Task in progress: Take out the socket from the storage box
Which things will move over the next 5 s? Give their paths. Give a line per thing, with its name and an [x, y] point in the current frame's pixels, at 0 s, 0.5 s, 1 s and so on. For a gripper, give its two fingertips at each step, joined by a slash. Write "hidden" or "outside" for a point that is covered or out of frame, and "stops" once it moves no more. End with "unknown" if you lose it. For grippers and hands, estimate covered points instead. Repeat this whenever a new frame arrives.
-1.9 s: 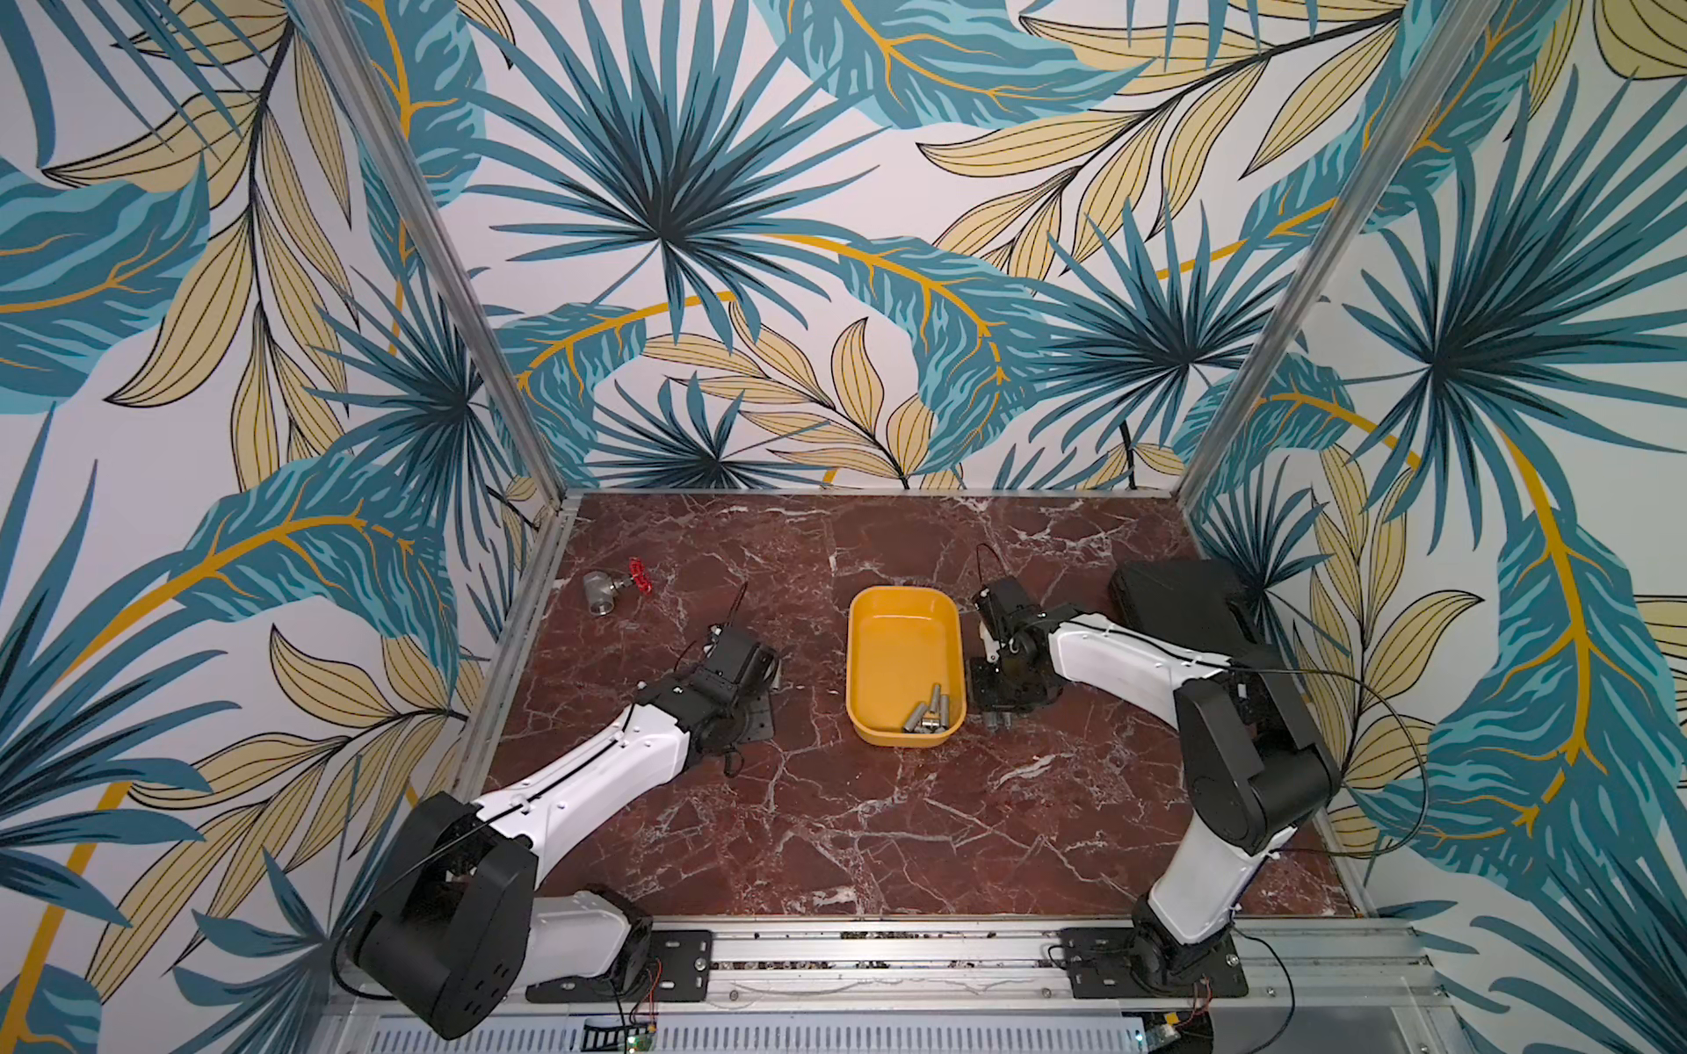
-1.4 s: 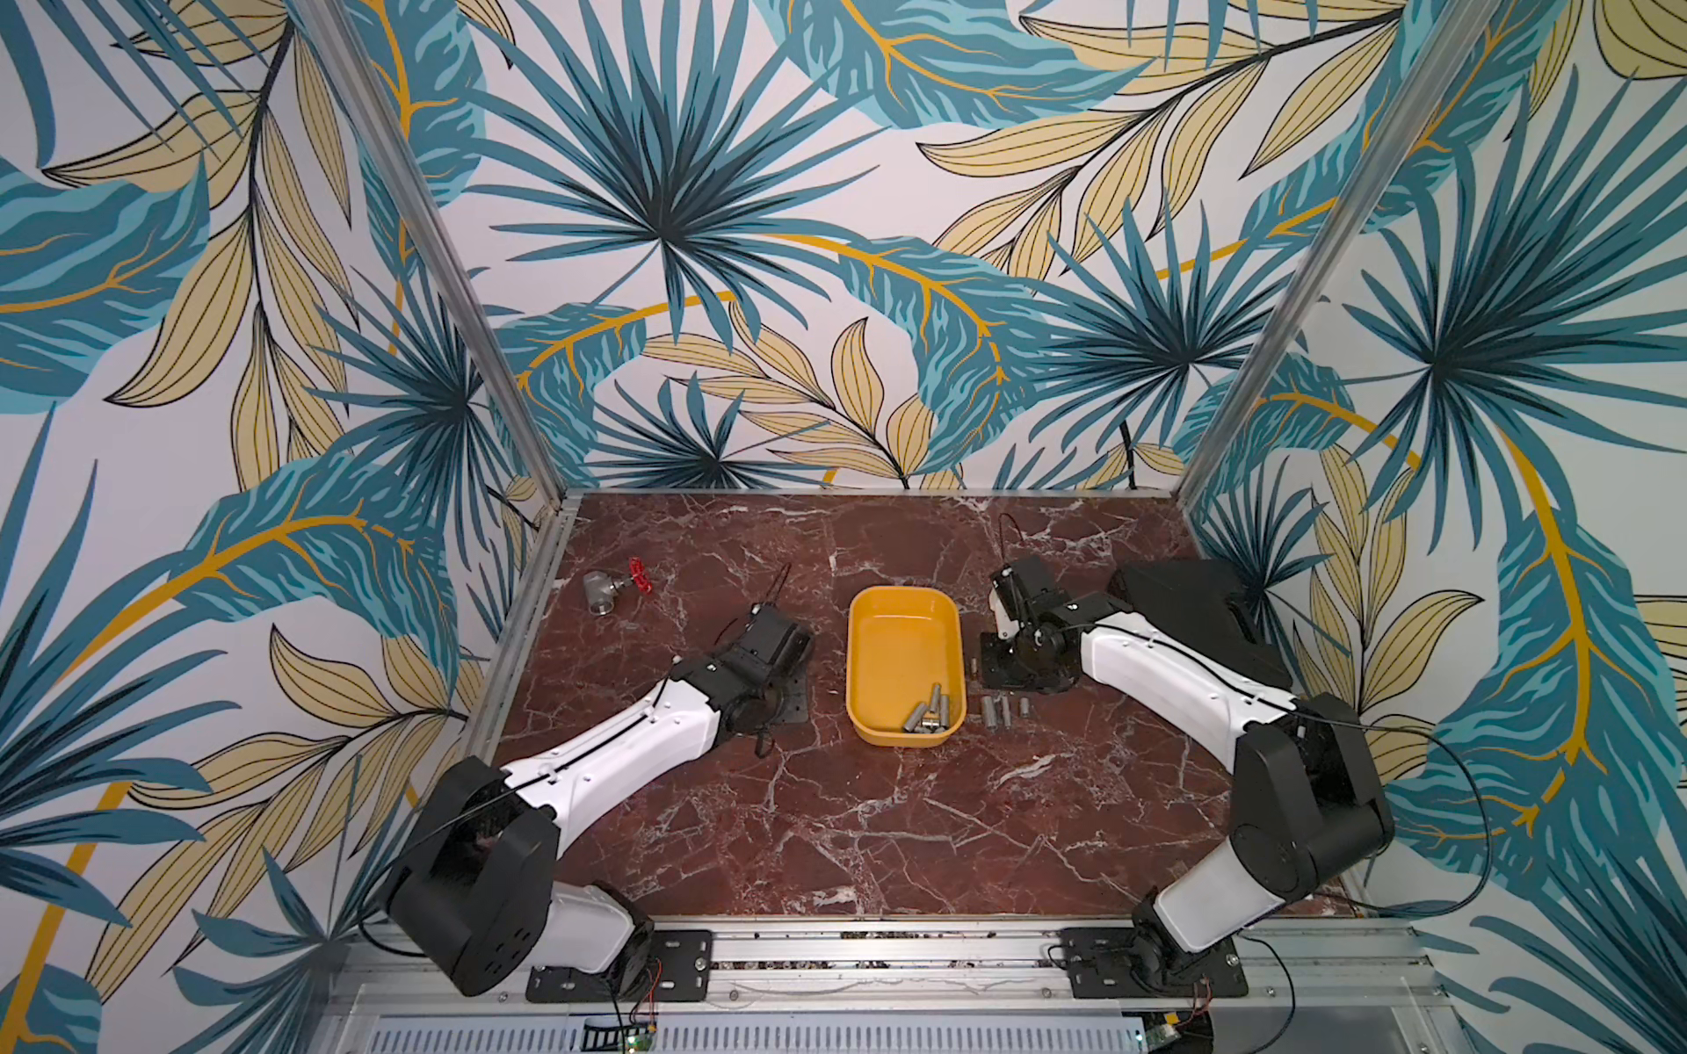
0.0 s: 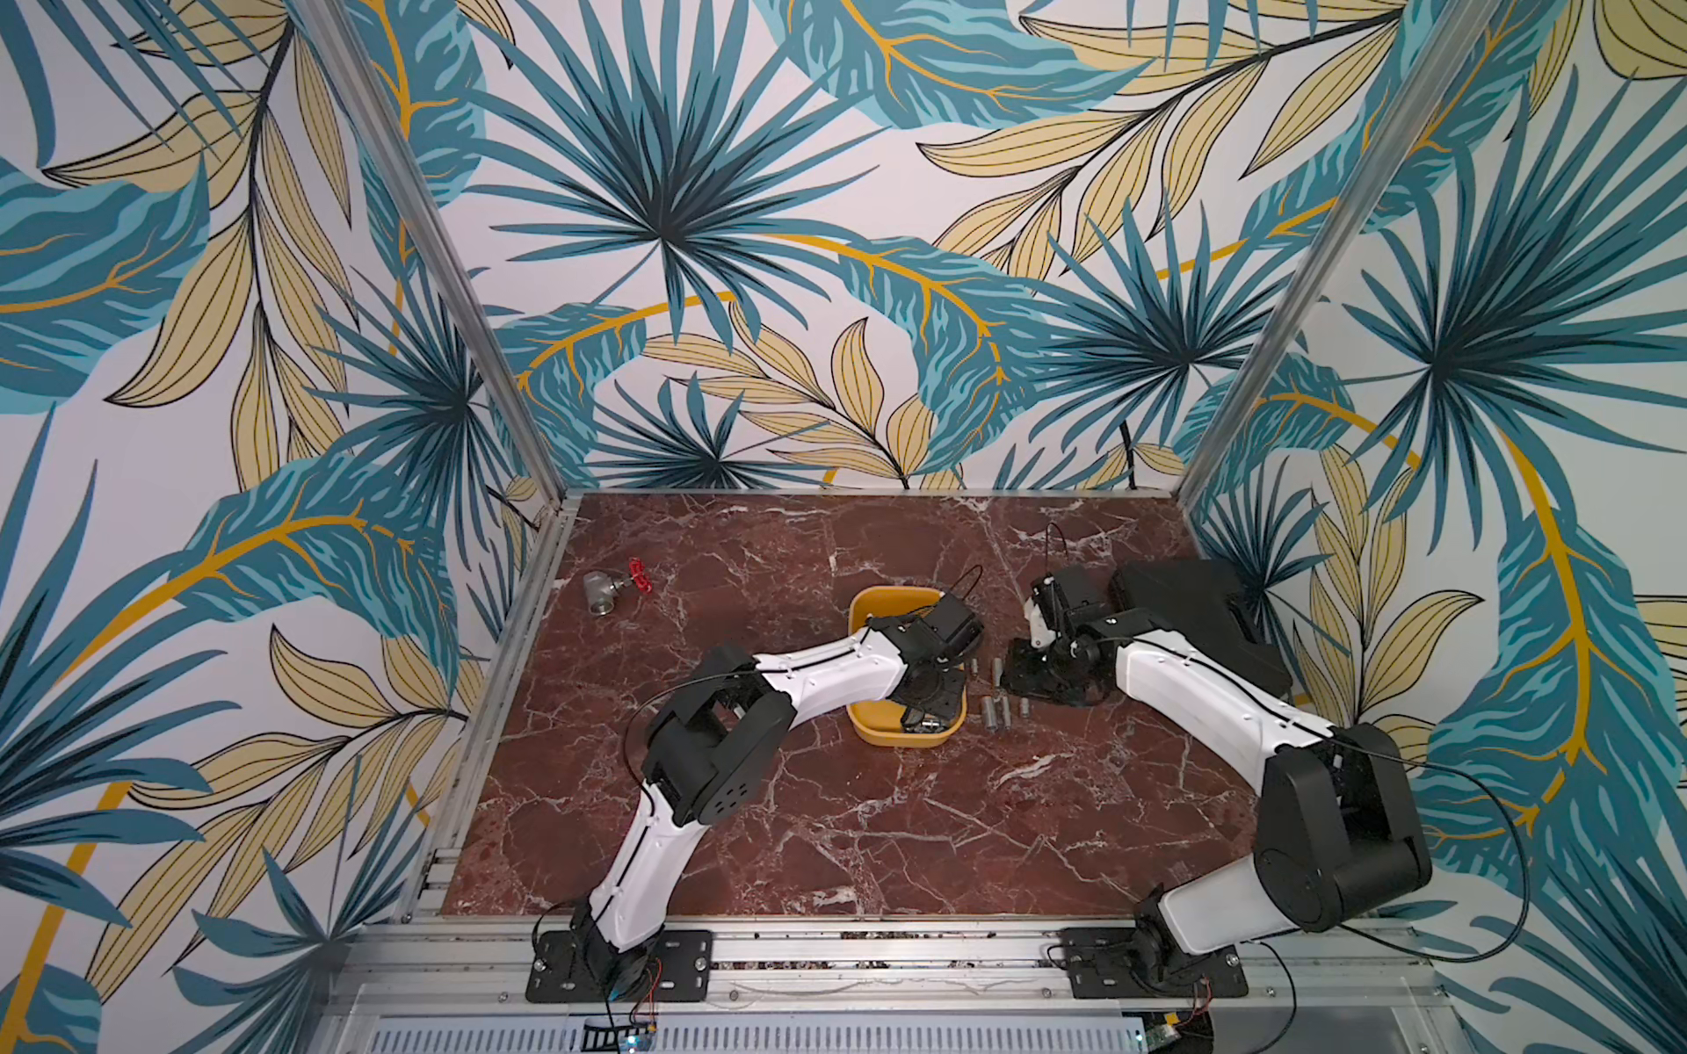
silver metal socket: [912, 717] [897, 708] [881, 698] hidden [862, 677] stops
robot's left gripper: [923, 694]/[951, 704] [928, 679]/[943, 684] [920, 676]/[930, 678] [916, 684]/[927, 687] [918, 675]/[925, 677] [819, 651]/[827, 651] [785, 711]/[793, 710] [784, 720]/[792, 720] [777, 720]/[795, 719] [773, 712]/[793, 711] [748, 689]/[773, 686]
robot's right gripper: [1002, 682]/[1022, 686] [1002, 683]/[1021, 687] [1000, 681]/[1019, 685] [1000, 682]/[1019, 686] [1000, 683]/[1019, 687] [999, 684]/[1018, 688] [997, 684]/[1016, 688] [998, 685]/[1016, 690] [997, 685]/[1016, 690] [987, 647]/[1006, 651] [894, 659]/[914, 658]

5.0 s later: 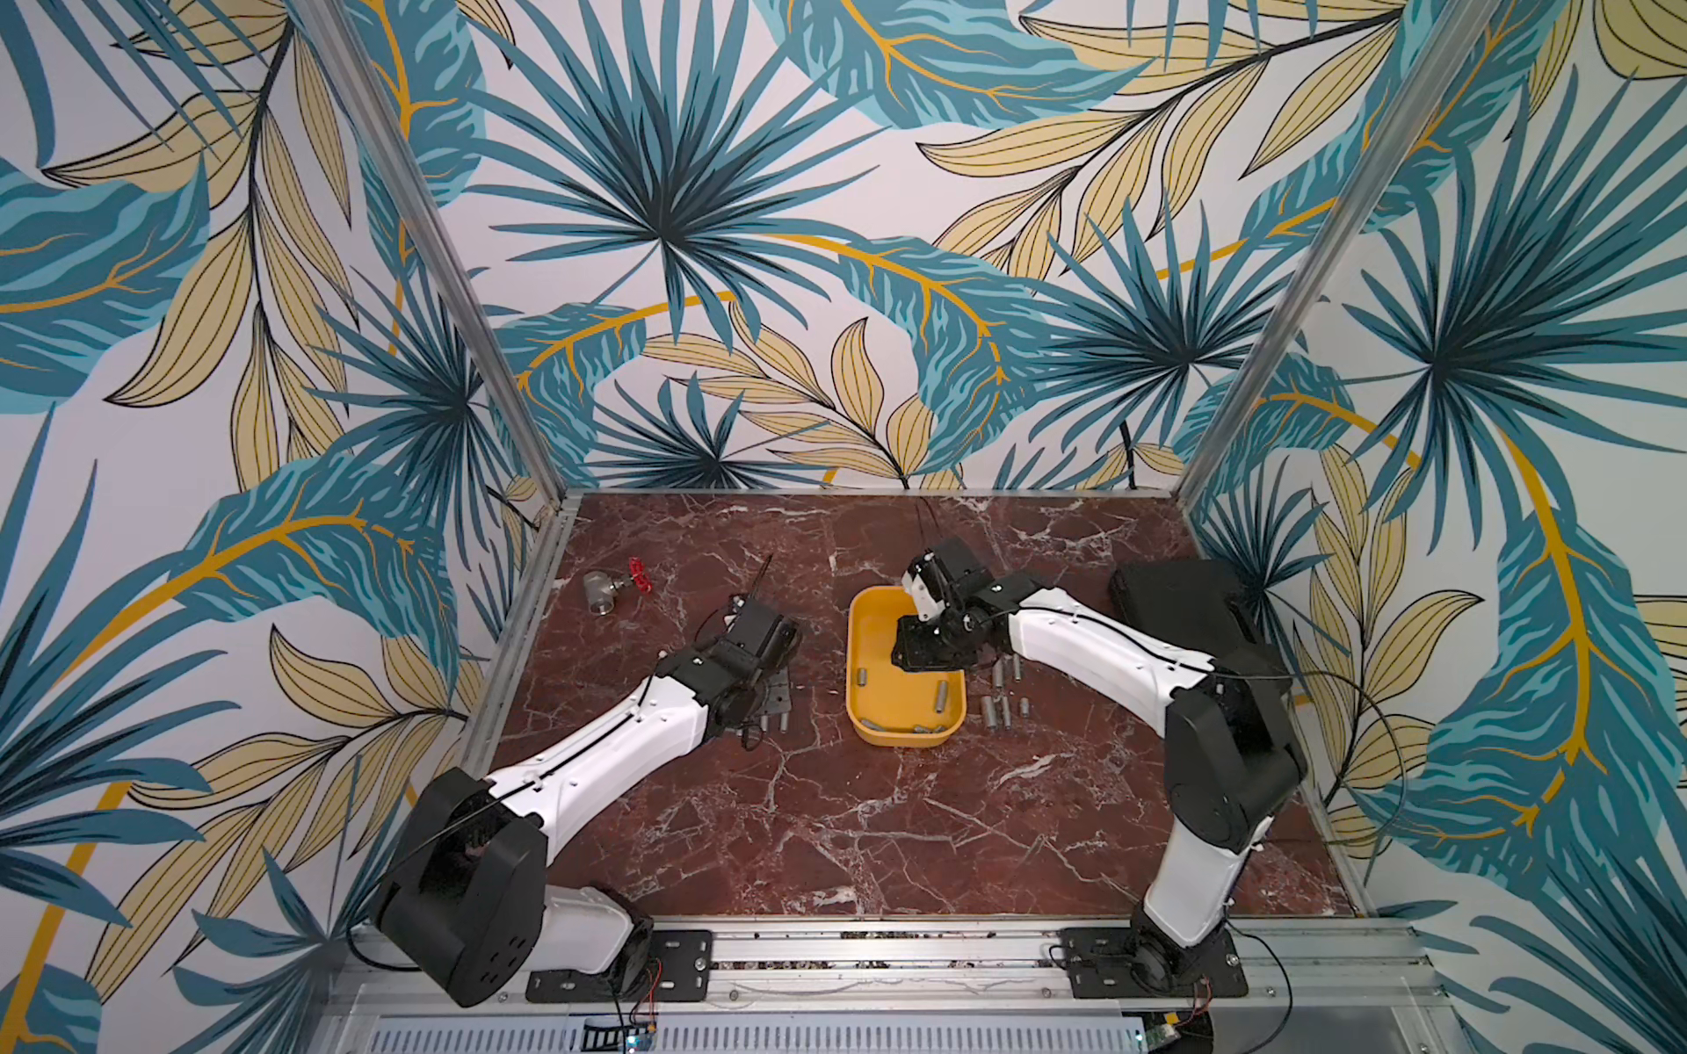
silver metal socket: [862, 677] [862, 677] hidden hidden hidden hidden hidden hidden hidden hidden [1015, 751]
robot's left gripper: [748, 689]/[773, 686] [725, 723]/[751, 718] [722, 724]/[750, 718] [723, 726]/[750, 720] [719, 728]/[746, 721] [727, 725]/[754, 718] [735, 729]/[762, 722] [744, 727]/[771, 720] [747, 726]/[774, 718] [764, 709]/[793, 704] [873, 652]/[901, 655]
robot's right gripper: [894, 659]/[914, 658] [860, 667]/[881, 666] [856, 680]/[872, 678] [870, 680]/[877, 679] [885, 655]/[892, 654] [977, 683]/[985, 683] [1014, 746]/[1022, 747] [1011, 759]/[1018, 761] [1006, 758]/[1021, 760] [1005, 744]/[1023, 746] [1015, 697]/[1034, 701]

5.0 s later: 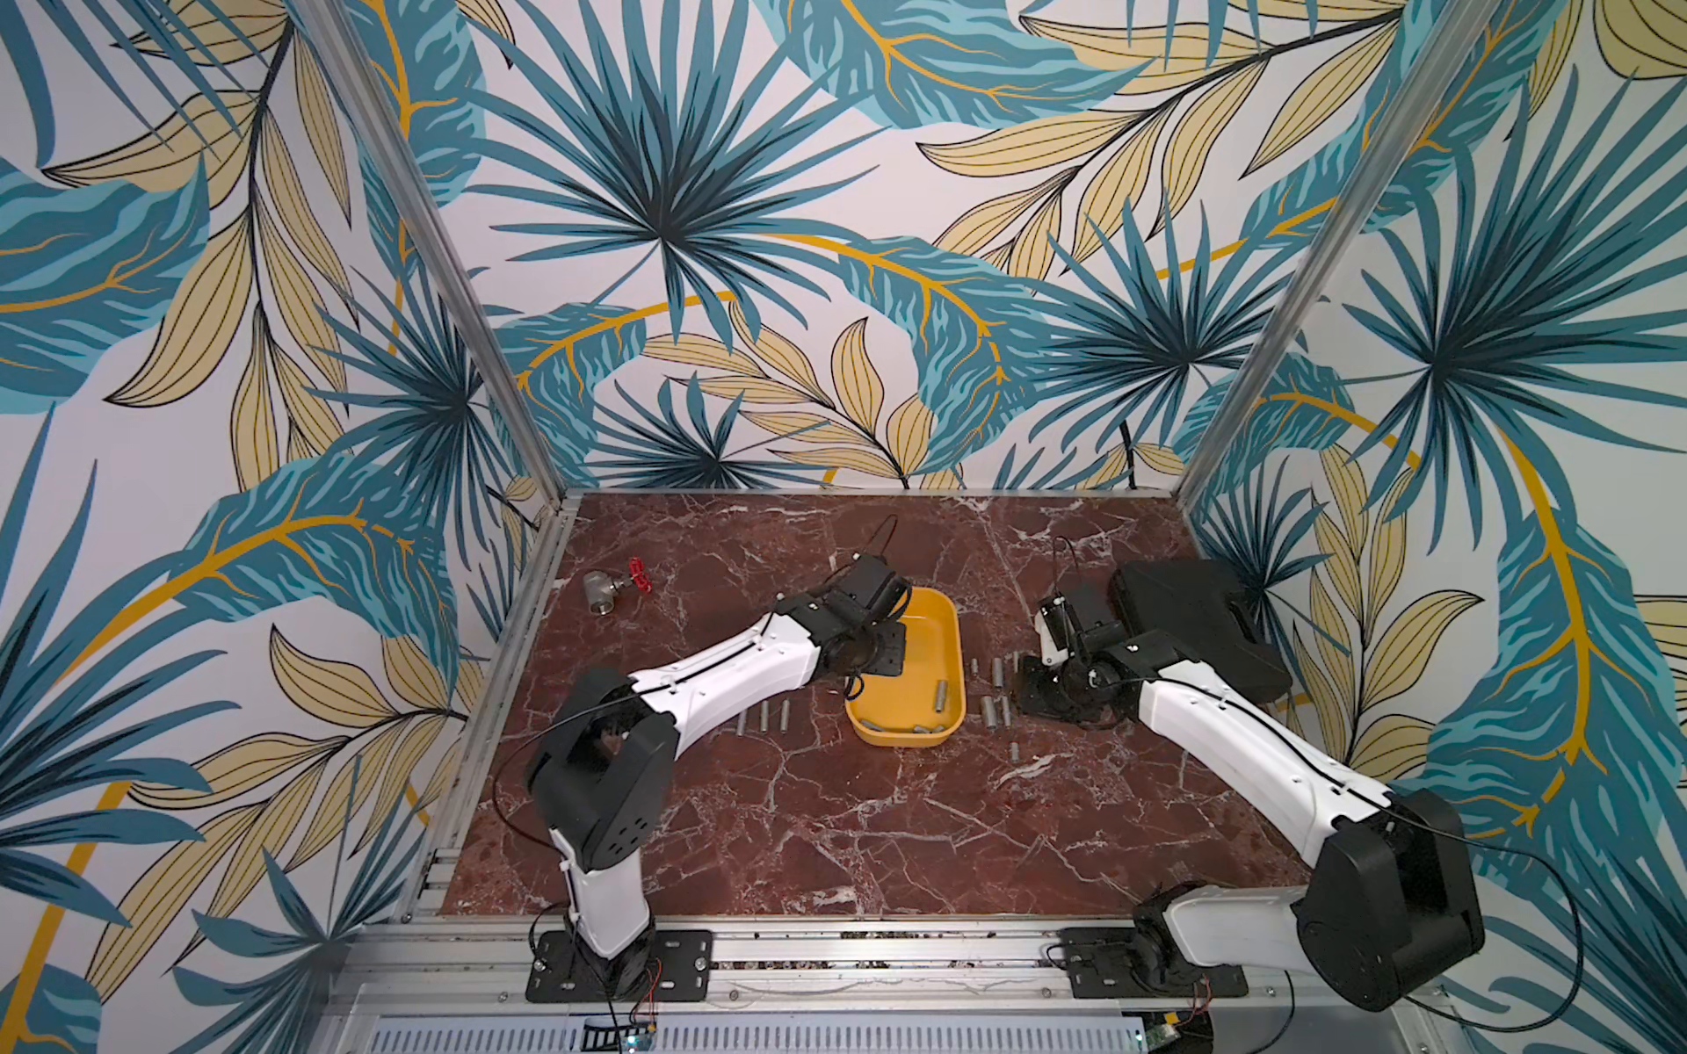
robot's left gripper: [873, 652]/[901, 655] [913, 679]/[940, 685] [927, 688]/[954, 695] [924, 692]/[947, 698] [905, 687]/[916, 691] [902, 681]/[911, 684] [841, 645]/[851, 647] [767, 739]/[777, 738] [763, 762]/[773, 761] stops

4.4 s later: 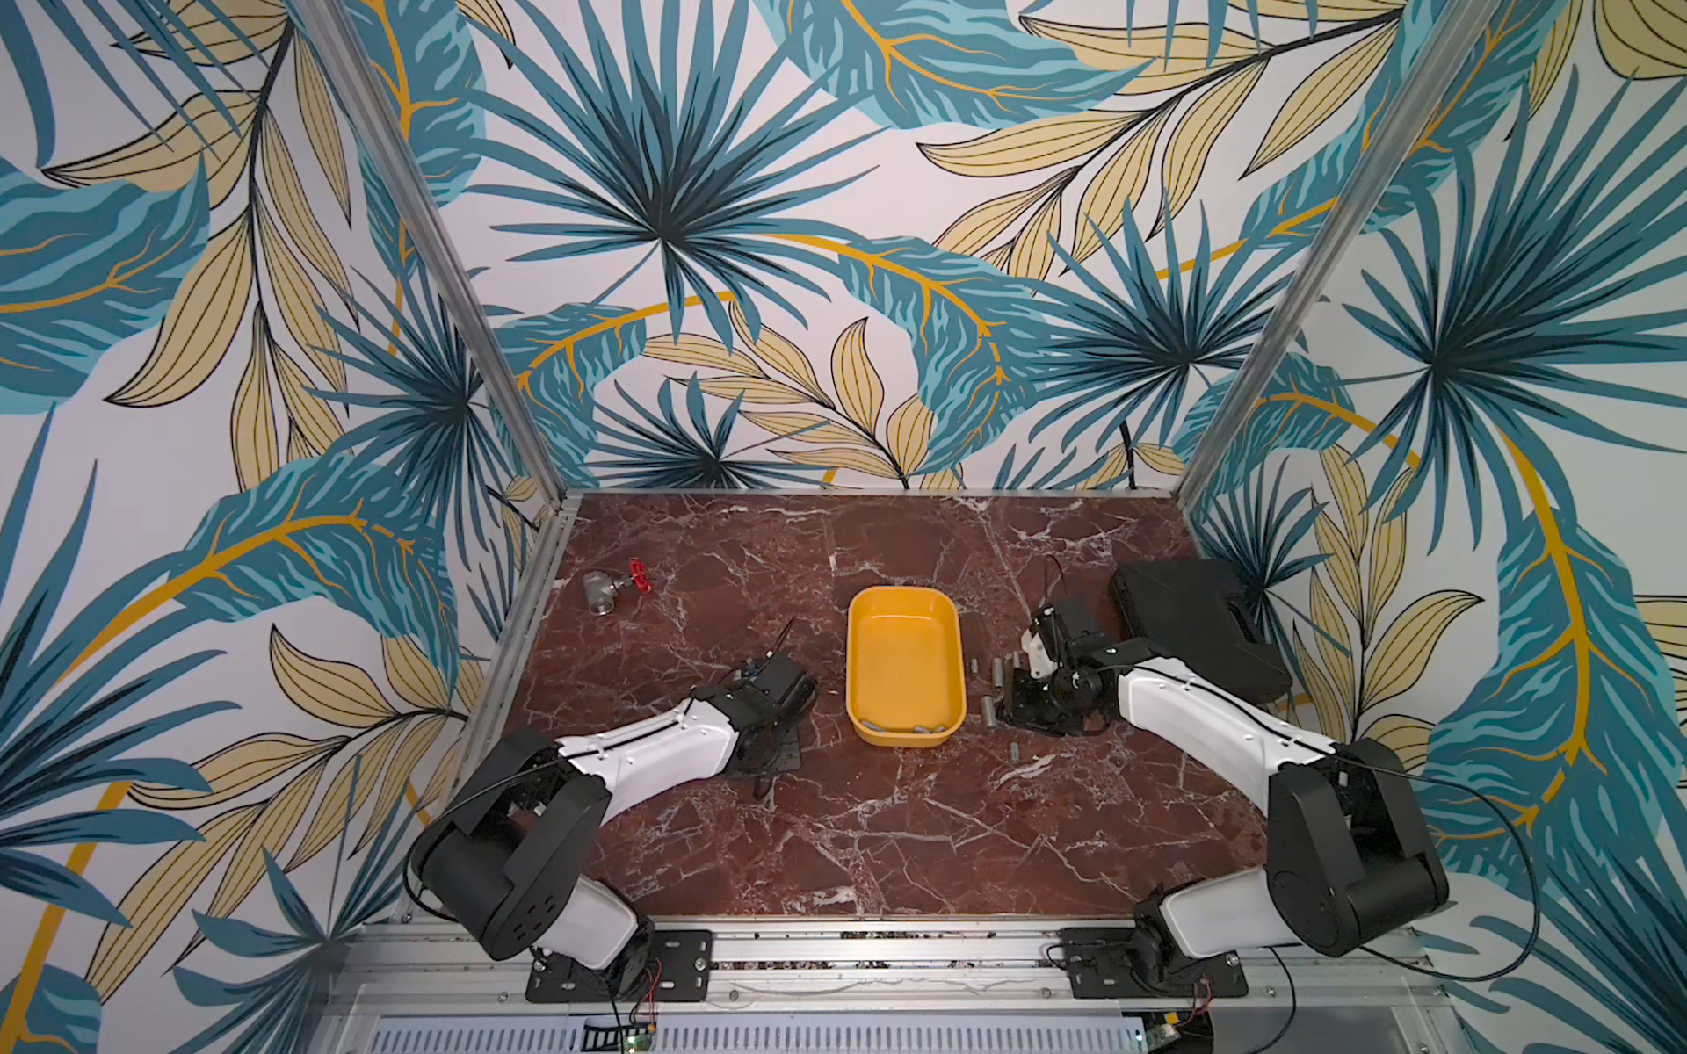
yellow storage box: [904, 664] [904, 664] [904, 664] [904, 664] [906, 667] [907, 669] [903, 676] [899, 692] stops
silver metal socket: [896, 730] [896, 730] [896, 730] [896, 730] [896, 731] [896, 733] [894, 736] [887, 721] [896, 655] stops
silver metal socket: [870, 725] [870, 725] [870, 725] [870, 725] [871, 726] [873, 727] [872, 733] [879, 719] [914, 666] [907, 659] [915, 650]
silver metal socket: [923, 730] [923, 730] [923, 730] [923, 730] [924, 731] [925, 733] [924, 736] [922, 729] [925, 679] [919, 664] [926, 655]
robot's right gripper: [999, 715]/[1016, 720] [995, 701]/[1014, 706] [979, 661]/[1001, 667] [960, 651]/[981, 656] [940, 666]/[961, 667] [951, 679]/[954, 679] [952, 684]/[954, 684] [944, 703]/[947, 703] stops

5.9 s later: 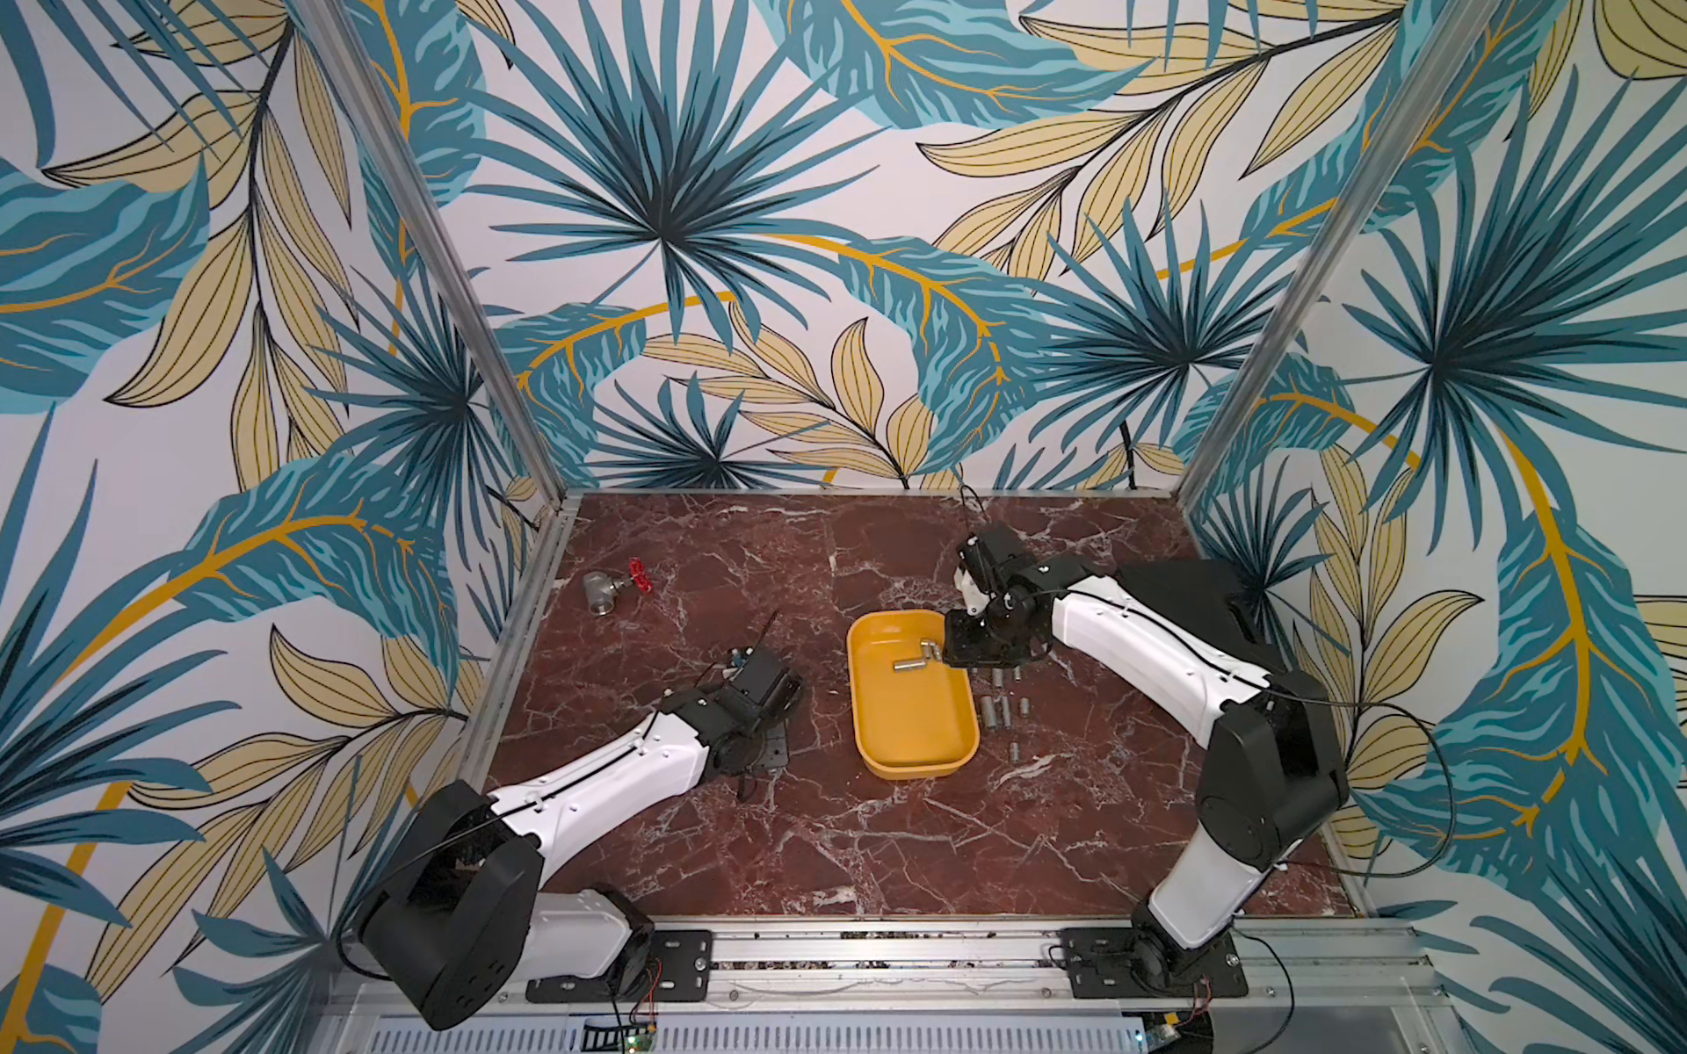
silver metal socket: [909, 664] hidden hidden hidden hidden hidden hidden hidden hidden hidden [1025, 743]
robot's right gripper: [945, 659]/[972, 659] [924, 677]/[947, 667] [906, 689]/[925, 671] [905, 704]/[921, 686] [903, 705]/[918, 687] [901, 700]/[907, 694] [929, 666]/[937, 662] [1008, 735]/[1017, 735] [1023, 754]/[1032, 755] stops

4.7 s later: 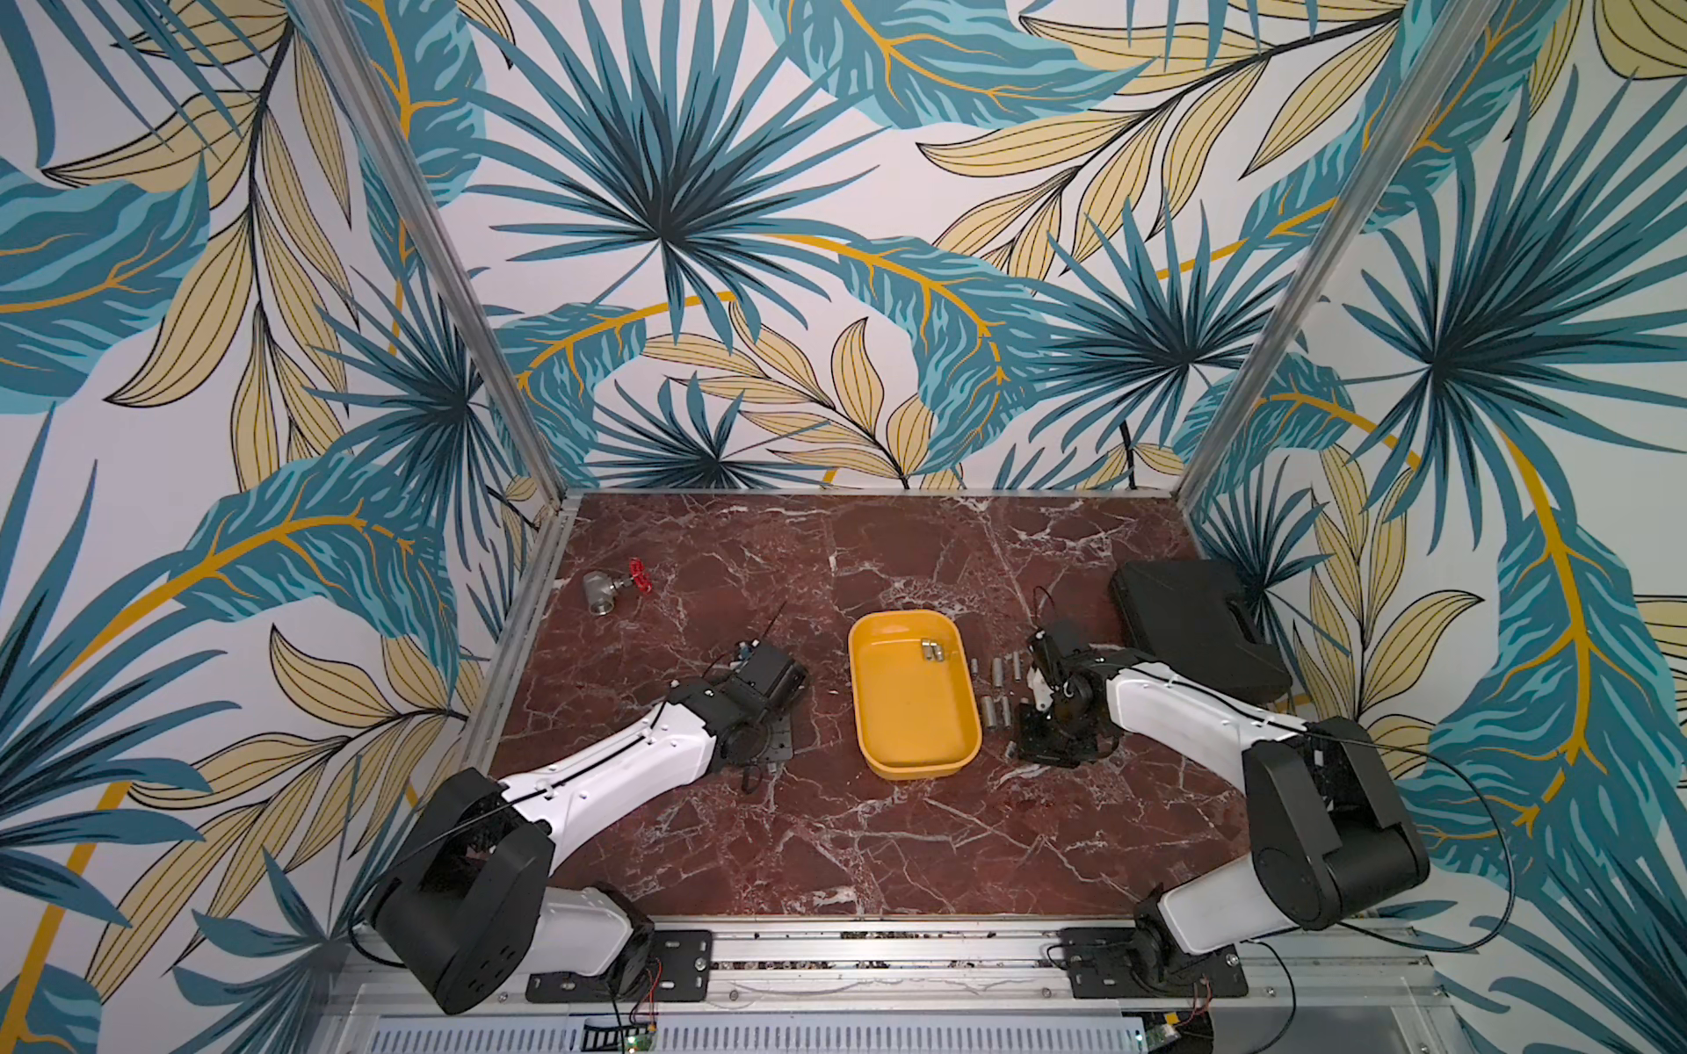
robot's left gripper: [746, 742]/[780, 739] [756, 727]/[790, 725] [852, 643]/[884, 648] [902, 649]/[930, 655] [917, 641]/[944, 648] [916, 651]/[936, 657] [919, 649]/[927, 652] [887, 621]/[898, 623] [741, 727]/[752, 726] [735, 761]/[746, 759] [740, 756]/[751, 754]
robot's right gripper: [1021, 757]/[1036, 759] [1021, 736]/[1041, 739] [1018, 684]/[1038, 688] [1013, 674]/[1033, 680] [1014, 682]/[1033, 687] [1016, 685]/[1035, 690] [1016, 686]/[1035, 692] [1016, 686]/[1035, 692] [1007, 687]/[1024, 693] stops

